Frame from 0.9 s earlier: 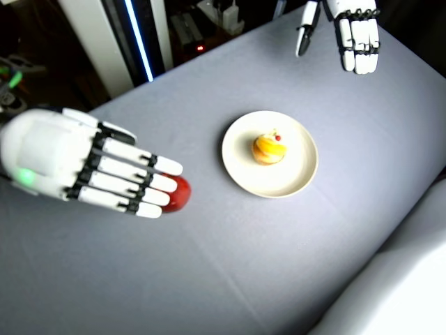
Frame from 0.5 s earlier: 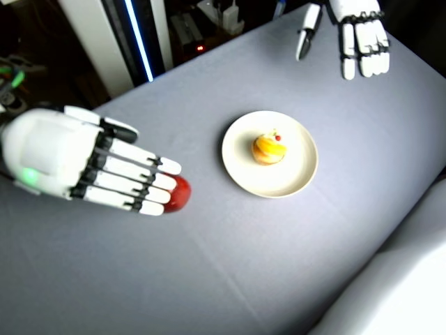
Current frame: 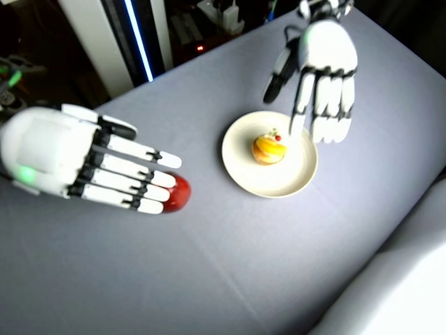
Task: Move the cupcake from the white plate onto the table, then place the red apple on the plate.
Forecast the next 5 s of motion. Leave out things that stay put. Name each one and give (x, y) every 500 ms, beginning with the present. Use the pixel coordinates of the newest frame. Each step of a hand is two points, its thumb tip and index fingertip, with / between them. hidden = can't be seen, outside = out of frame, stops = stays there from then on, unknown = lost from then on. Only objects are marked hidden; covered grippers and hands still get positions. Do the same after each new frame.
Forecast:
cupcake with yellow topping: (268, 148) (268, 146) (268, 144) (285, 128) (312, 101) (323, 91) stops
left robot hand: (135, 134)/(180, 163) (139, 134)/(185, 162) (143, 134)/(189, 162) (145, 134)/(191, 161) (146, 135)/(192, 161) (147, 143)/(196, 167) (147, 158)/(202, 176) (148, 172)/(209, 186) (185, 161)/(236, 168) (247, 131)/(277, 131) (263, 129)/(287, 131)
right robot hand: (267, 102)/(294, 137) (268, 114)/(286, 144) (269, 126)/(278, 151) (285, 115)/(293, 136) (310, 89)/(322, 107) (316, 72)/(339, 86) (309, 63)/(347, 70) (302, 53)/(356, 54) (298, 49)/(357, 47) (295, 47)/(354, 46) (293, 48)/(352, 48)

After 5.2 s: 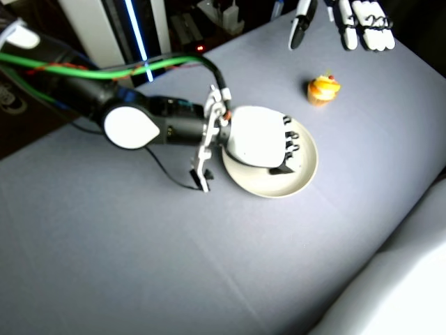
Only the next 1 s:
left robot hand: (265, 131)/(288, 134) (268, 124)/(316, 130) (196, 100)/(272, 112)
right robot hand: (292, 48)/(351, 49) (293, 50)/(349, 52) (293, 45)/(355, 40)

